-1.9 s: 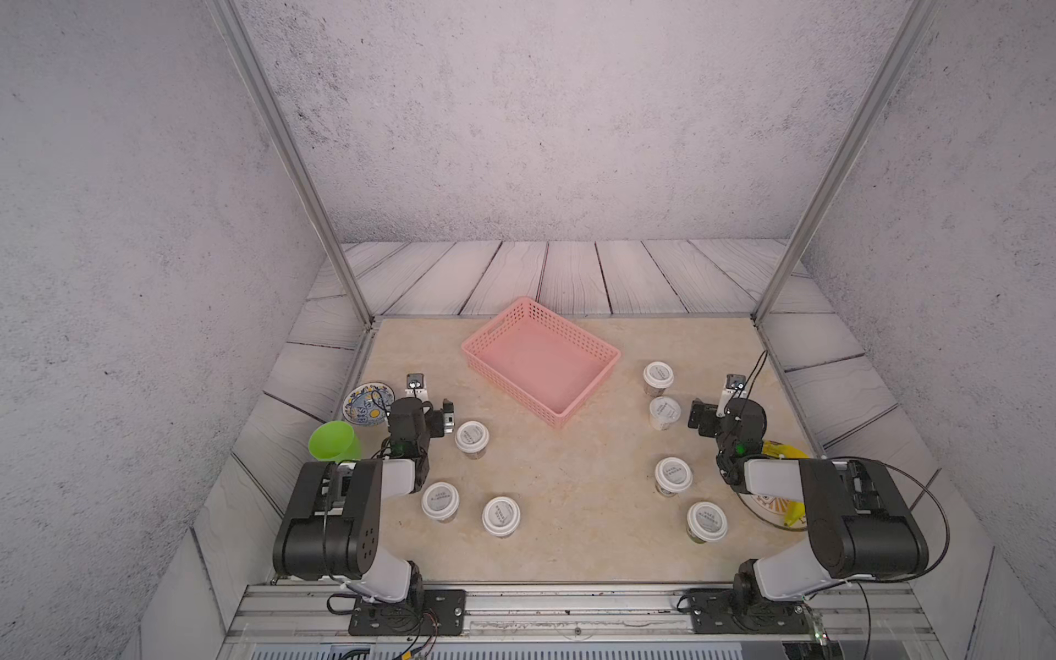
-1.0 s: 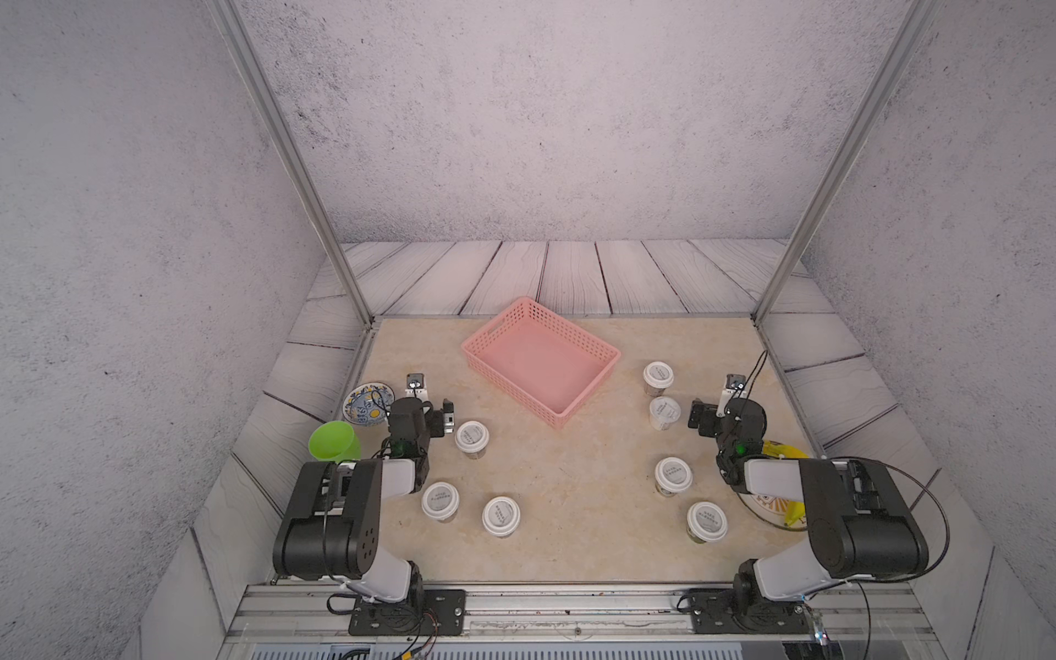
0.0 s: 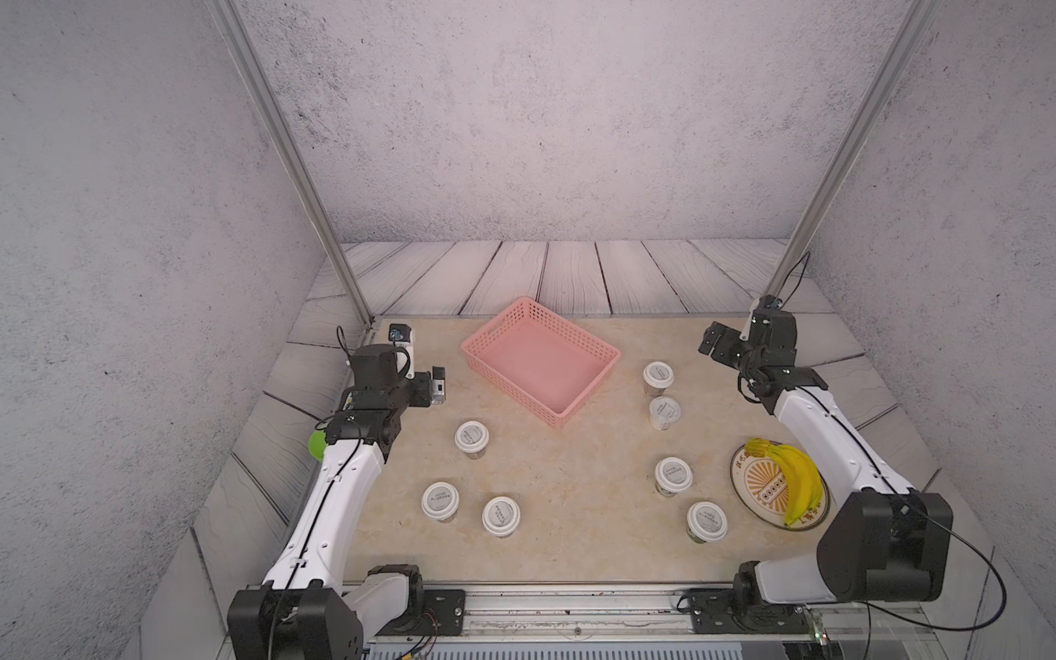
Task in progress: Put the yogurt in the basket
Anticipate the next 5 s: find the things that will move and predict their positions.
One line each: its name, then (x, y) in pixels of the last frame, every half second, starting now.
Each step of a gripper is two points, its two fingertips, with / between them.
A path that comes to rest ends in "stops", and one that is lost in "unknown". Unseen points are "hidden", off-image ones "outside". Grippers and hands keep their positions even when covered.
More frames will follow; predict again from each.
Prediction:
pink plastic basket: (541, 360) (541, 360) (541, 360) (540, 360) (538, 359) (533, 356) (537, 357) (554, 371) (567, 387) (573, 398) (577, 406)
right gripper: (700, 350)/(713, 325) (648, 325)/(657, 302) (622, 332)/(628, 310) (595, 338)/(600, 318) (574, 343)/(577, 326) (574, 343)/(575, 331) (579, 346)/(579, 336) (595, 360)/(595, 350) (609, 381)/(609, 371) (617, 400)/(617, 390) (623, 415)/(623, 405)

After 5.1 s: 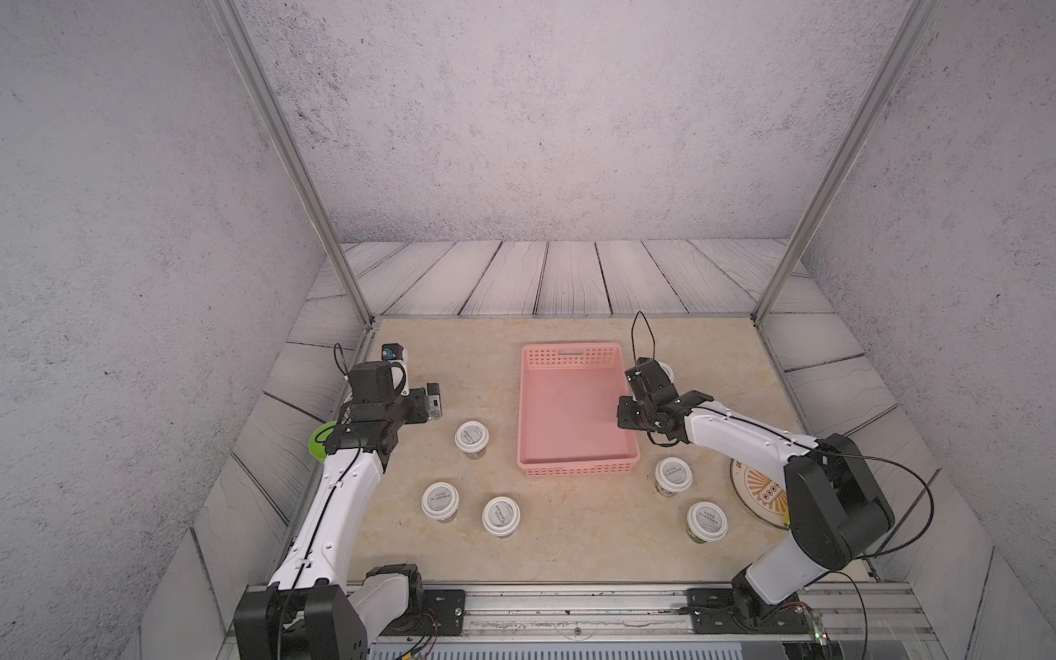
left gripper: (436, 414)/(436, 386) (436, 413)/(436, 385) (440, 414)/(441, 386) (446, 419)/(451, 391) (453, 422)/(460, 395) stops
right gripper: (624, 417)/(624, 408) (624, 421)/(624, 407) (629, 422)/(628, 399) (638, 405)/(636, 379) (648, 384)/(648, 357) (645, 372)/(649, 347) (642, 367)/(650, 345) (642, 372)/(658, 352) (644, 376)/(662, 360) stops

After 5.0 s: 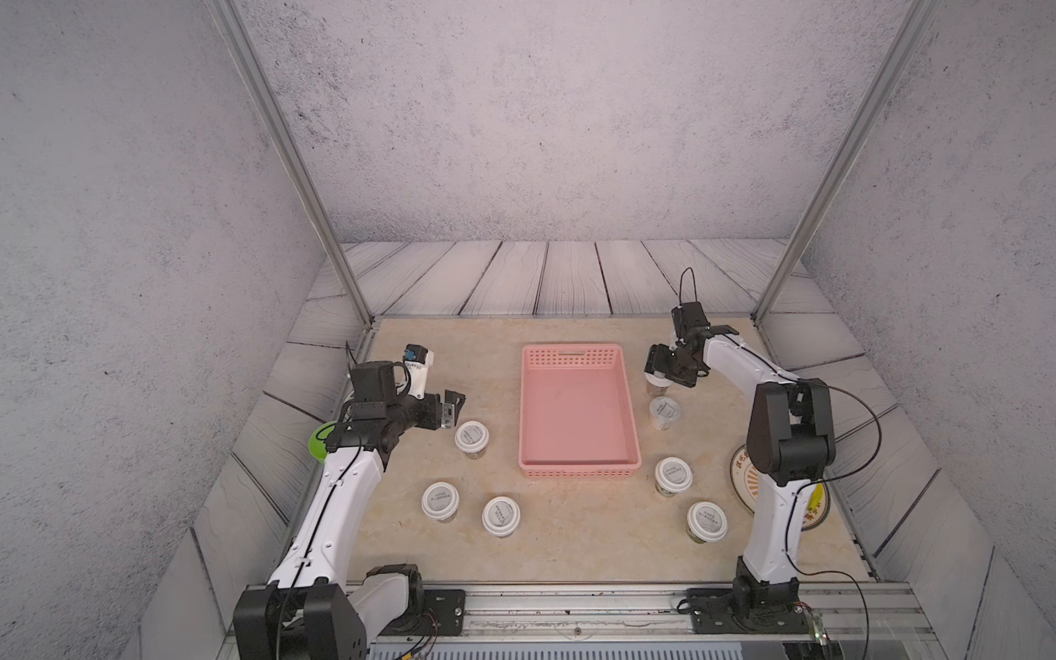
white-lidded yogurt cup: (658, 381) (646, 366) (625, 348) (593, 352) (563, 363) (550, 365) (544, 369) stops
left gripper: (454, 422)/(462, 396) (454, 422)/(462, 396) (454, 422)/(462, 396) (454, 422)/(462, 396) (454, 422)/(462, 396) (454, 422)/(462, 396) (454, 422)/(462, 396) (454, 422)/(462, 396) (454, 422)/(462, 396) (457, 432)/(467, 406) (460, 442)/(472, 416)
right gripper: (645, 375)/(665, 363) (634, 359)/(653, 348) (614, 342)/(632, 330) (581, 347)/(599, 335) (550, 358)/(569, 346) (538, 362)/(557, 350) (531, 365)/(551, 353) (528, 370)/(547, 352) (531, 365)/(542, 343) (556, 373)/(559, 345) (599, 389)/(597, 358)

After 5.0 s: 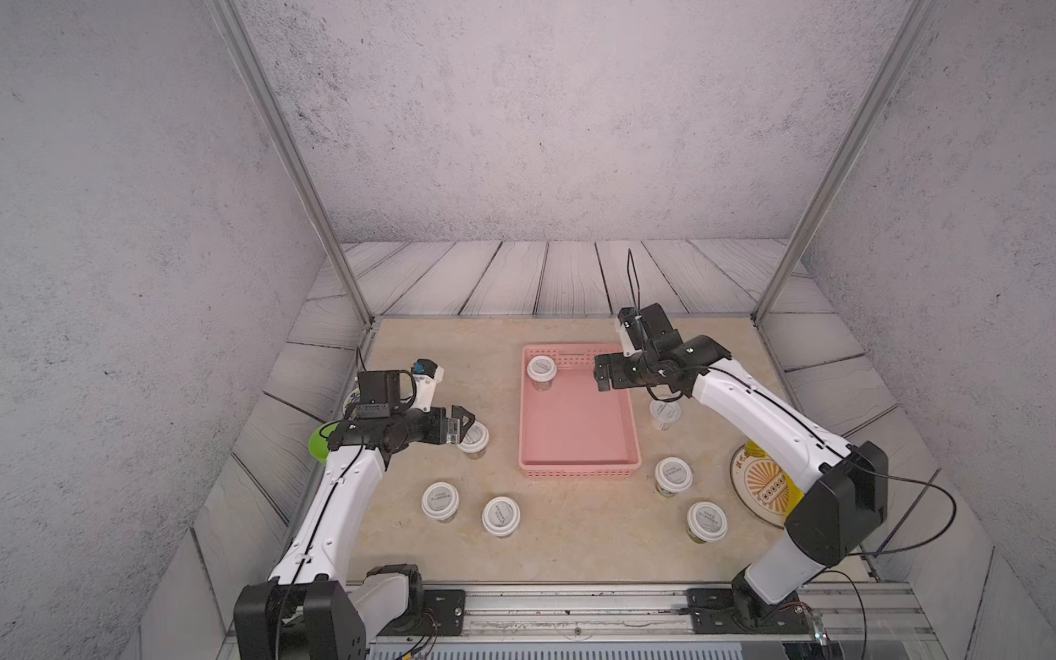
white-lidded yogurt cup: (472, 439) (472, 439) (472, 439) (472, 439) (472, 439) (472, 439) (472, 439) (472, 439) (472, 437) (469, 419) (493, 392)
left gripper: (460, 442)/(472, 416) (462, 446)/(475, 424) (465, 447)/(478, 427) (467, 445)/(482, 429) (467, 444)/(483, 427) (468, 442)/(486, 427) (470, 444)/(487, 429) (470, 444)/(485, 429) (469, 441)/(485, 427) (464, 422)/(482, 409) (488, 395)/(507, 382)
right gripper: (599, 389)/(597, 358) (647, 408)/(644, 375) (663, 427)/(658, 396) stops

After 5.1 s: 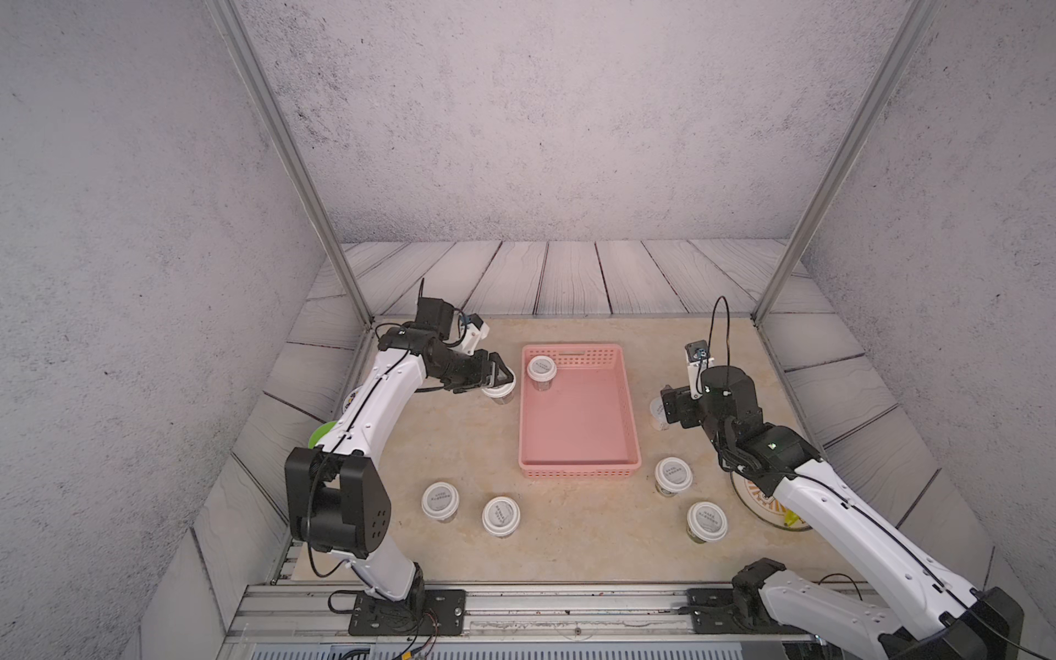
white-lidded yogurt cup: (498, 386) (542, 389) (548, 391) (549, 397) stops
left gripper: (493, 389)/(512, 376) (537, 389)/(557, 379) (543, 389)/(563, 383) (543, 394)/(564, 389) (542, 393)/(564, 388) (537, 393)/(564, 389) (535, 394)/(559, 382) (536, 395)/(553, 373) (528, 401)/(540, 373) (506, 415)/(516, 385) (483, 416)/(489, 386)
right gripper: (667, 422)/(662, 391) (667, 422)/(662, 391) (667, 422)/(662, 391) (667, 422)/(662, 391) (667, 422)/(662, 391) (667, 422)/(662, 391) (668, 424)/(663, 393) (669, 426)/(664, 395) (670, 435)/(667, 403) (671, 453)/(671, 421) (669, 472)/(670, 438)

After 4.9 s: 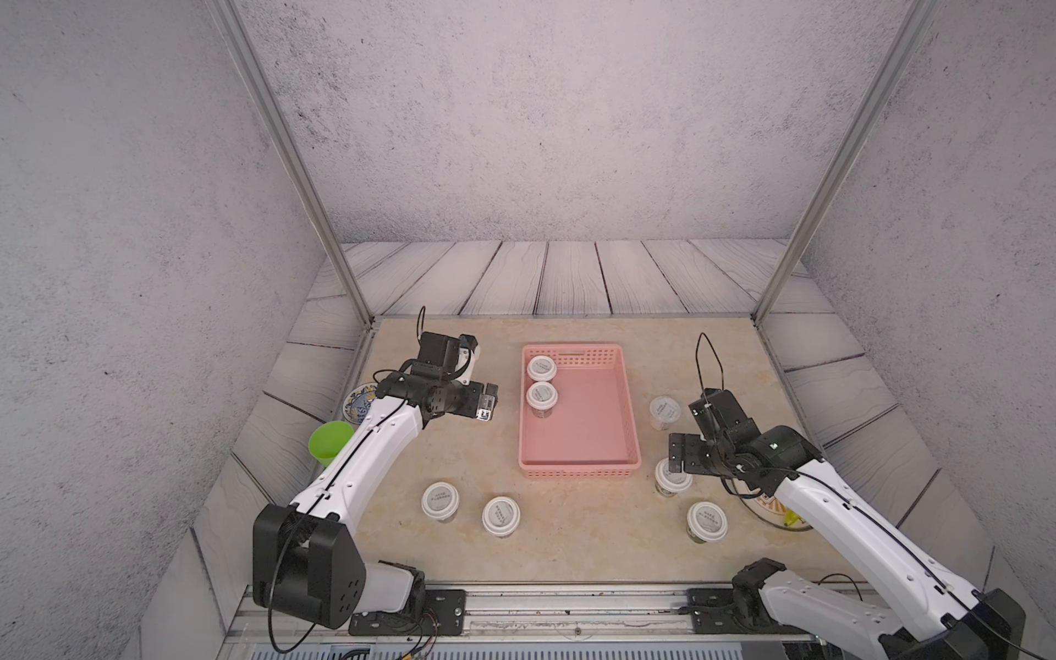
white-lidded yogurt cup: (672, 477) (672, 477) (672, 477) (672, 477) (672, 477) (673, 479) (677, 476) (682, 452) (679, 420) (658, 397) (634, 376)
left gripper: (487, 417)/(493, 388) (468, 408)/(470, 378) (458, 404)/(460, 375) (455, 404)/(457, 375) (455, 403)/(457, 373) (454, 403)/(455, 373) (454, 403)/(455, 373) (453, 403)/(455, 373) (451, 403)/(453, 373) (447, 401)/(448, 371) (444, 399)/(444, 370)
right gripper: (670, 470)/(670, 436) (664, 479)/(669, 447) (661, 478)/(669, 449) (658, 477)/(670, 452) (657, 475)/(675, 459) (658, 477)/(676, 462) (664, 474)/(682, 459) (668, 451)/(687, 436) (665, 419)/(684, 404) (645, 393)/(664, 379) (622, 371)/(642, 358)

